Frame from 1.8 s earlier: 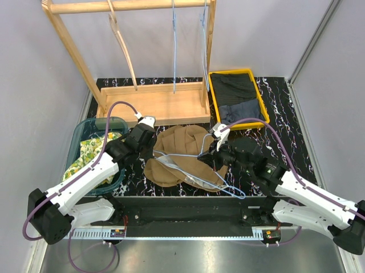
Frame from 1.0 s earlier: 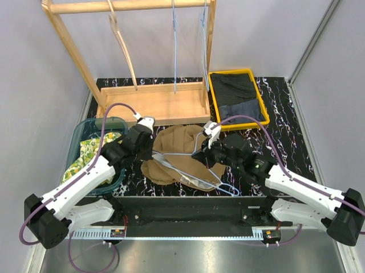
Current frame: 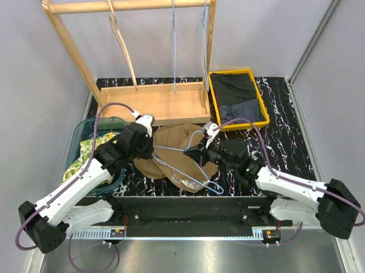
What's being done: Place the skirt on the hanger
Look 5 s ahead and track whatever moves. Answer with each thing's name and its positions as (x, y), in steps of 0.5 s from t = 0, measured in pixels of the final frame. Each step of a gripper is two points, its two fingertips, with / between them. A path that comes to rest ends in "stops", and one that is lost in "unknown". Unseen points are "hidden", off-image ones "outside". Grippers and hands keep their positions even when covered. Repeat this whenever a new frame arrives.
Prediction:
brown skirt: (177, 155) (177, 155) (178, 154) (180, 157) (182, 164) (182, 166) (179, 164) (159, 158) (157, 129) (167, 110) (168, 106)
light blue wire hanger: (187, 162) (188, 160) (193, 156) (197, 155) (195, 163) (181, 153) (162, 137) (137, 119) (142, 76) (148, 51) (151, 47)
robot's left gripper: (153, 149)/(153, 149) (145, 147)/(156, 150) (139, 127)/(158, 136) (154, 131)/(167, 148) (173, 152)/(174, 165) (175, 167)/(175, 167) (156, 149)/(156, 150) (128, 136)/(129, 136) (140, 90)/(140, 90) (146, 61)/(146, 61) (151, 52)/(151, 52)
robot's right gripper: (185, 151)/(185, 151) (187, 148)/(187, 148) (192, 144)/(192, 144) (197, 141)/(197, 141) (197, 155)/(197, 155) (194, 154)/(194, 154) (193, 139)/(209, 122) (201, 133)/(220, 121) (203, 134)/(222, 123) (207, 135)/(226, 124) (207, 136)/(226, 126)

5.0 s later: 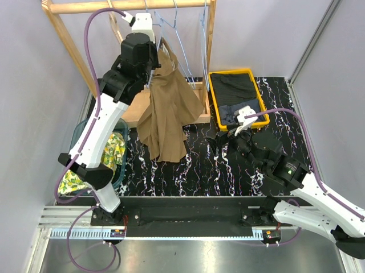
brown skirt: (168, 106) (163, 111) (163, 110) (163, 110) (162, 107) (156, 92) (155, 88) (157, 91) stops
light blue wire hanger: (151, 47) (148, 50) (148, 49) (147, 48) (143, 46) (134, 38) (136, 38) (141, 43) stops
wooden hanger: (124, 47) (124, 47) (122, 48) (119, 48) (120, 47) (114, 43) (118, 44) (118, 46) stops
light blue wire hanger: (177, 43) (182, 48) (187, 48) (185, 47) stops
robot's left gripper: (151, 51)/(151, 51) (144, 48)/(150, 47) (133, 47)/(154, 45) (170, 112)/(185, 117) (159, 122)/(175, 120) (143, 87)/(159, 84) (143, 87)/(160, 85) (148, 97)/(168, 97) (116, 130)/(138, 126) (107, 153)/(123, 148) (109, 138)/(109, 138)
robot's right gripper: (207, 136)/(226, 126) (208, 136)/(227, 126) (208, 136)/(227, 126) (213, 134)/(234, 127) (210, 134)/(231, 128) (209, 133)/(230, 127) (209, 133)/(230, 127) (209, 135)/(229, 130) (208, 142)/(228, 139) (207, 146)/(226, 143) (209, 147)/(228, 144)

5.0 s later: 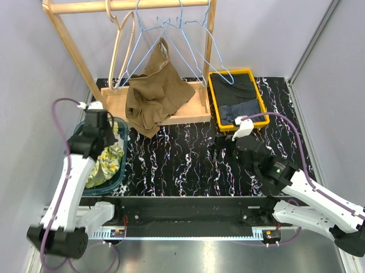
lemon-print skirt: (99, 159) (126, 133) (153, 153) (159, 162) (157, 166) (155, 167) (151, 169) (151, 167) (150, 166) stops
robot's left gripper: (109, 138)/(109, 138) (110, 112)/(110, 112) (155, 120)/(155, 120) (156, 141)/(156, 141) (148, 148)/(148, 148) (146, 152)/(147, 152) (148, 154)/(148, 154) (143, 150)/(143, 150) (127, 152)/(127, 152) stops
robot's right gripper: (209, 147)/(228, 144) (211, 142)/(231, 138) (200, 142)/(218, 133) (192, 158)/(208, 151) (192, 163)/(207, 158) (174, 156)/(187, 150) (170, 155)/(183, 149) (176, 158)/(189, 152) (167, 149)/(180, 143) (149, 153)/(156, 145) (149, 166)/(156, 160)

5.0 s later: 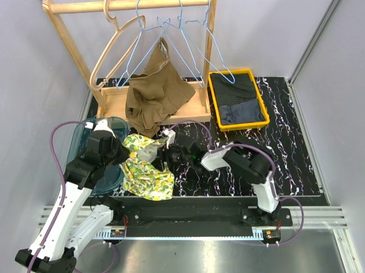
lemon-print skirt: (148, 168) (148, 168) (148, 168) (148, 168) (150, 168) (155, 168) (175, 154) (185, 150) (186, 153) stops
robot's left gripper: (128, 151)/(128, 151) (128, 152)/(128, 152) (129, 152)/(129, 152) (129, 153)/(129, 153) (129, 154)/(130, 154) (130, 151)/(130, 151) (137, 141)/(137, 141) (147, 142)/(151, 141) (152, 158)/(164, 158) (166, 171)/(178, 175) (163, 181)/(169, 181)
robot's right gripper: (150, 166)/(157, 159) (159, 146)/(169, 139) (172, 151)/(177, 150) (167, 146)/(176, 142) (166, 142)/(168, 141) (184, 143)/(184, 143) (214, 132)/(214, 132) (224, 130)/(224, 130) (211, 147)/(211, 147) (204, 142)/(204, 142) (206, 147)/(206, 147)

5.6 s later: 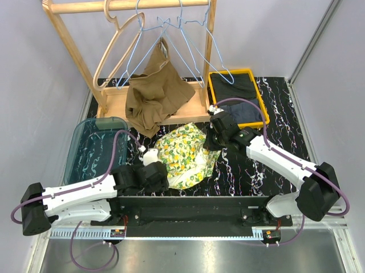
lemon-print skirt: (186, 156) (186, 157) (186, 157) (186, 157) (186, 157) (186, 156) (187, 153) (206, 142) (227, 131) (215, 144) (207, 148)
robot's left gripper: (156, 184)/(168, 184) (162, 184)/(170, 184) (161, 187)/(170, 187) (159, 187)/(168, 186) (163, 186)/(171, 185) (166, 187)/(166, 187) (145, 163)/(145, 163) (148, 143)/(148, 143) (182, 144)/(182, 144) (169, 134)/(169, 134) (150, 125)/(150, 125)
robot's right gripper: (205, 146)/(205, 146) (204, 148)/(204, 148) (205, 148)/(205, 148) (204, 148)/(204, 148) (204, 148)/(204, 148) (204, 148)/(204, 148) (219, 132)/(219, 132) (243, 99)/(243, 99) (276, 87)/(276, 87) (272, 111)/(272, 111) (249, 133)/(249, 133)

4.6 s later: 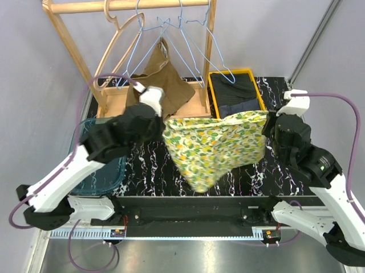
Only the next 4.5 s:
lemon-print skirt: (213, 146) (206, 149) (221, 146) (238, 145) (228, 158) (224, 164) (222, 167) (222, 166) (223, 164) (219, 162)
light blue wire hanger: (182, 45) (182, 45) (182, 45) (182, 44) (182, 42) (185, 42) (175, 44) (169, 45) stops
light blue wire hanger: (208, 44) (208, 44) (208, 44) (208, 44) (208, 44) (208, 44) (208, 44) (205, 45) (201, 46) (199, 45)
robot's left gripper: (164, 126)/(164, 126) (151, 129)/(151, 129) (178, 146)/(178, 146) (210, 179)/(210, 179) (203, 198)/(203, 198) (190, 199)/(201, 206) (170, 172)/(187, 177) (180, 156)/(192, 158) (196, 143)/(206, 144) (188, 145)/(197, 145)
robot's right gripper: (270, 114)/(270, 114) (251, 132)/(251, 132) (276, 97)/(276, 97) (247, 88)/(247, 88) (207, 118)/(207, 118) (195, 119)/(200, 117) (201, 107)/(214, 104) (219, 107)/(227, 105) (211, 72)/(227, 69) (210, 67)/(229, 63)

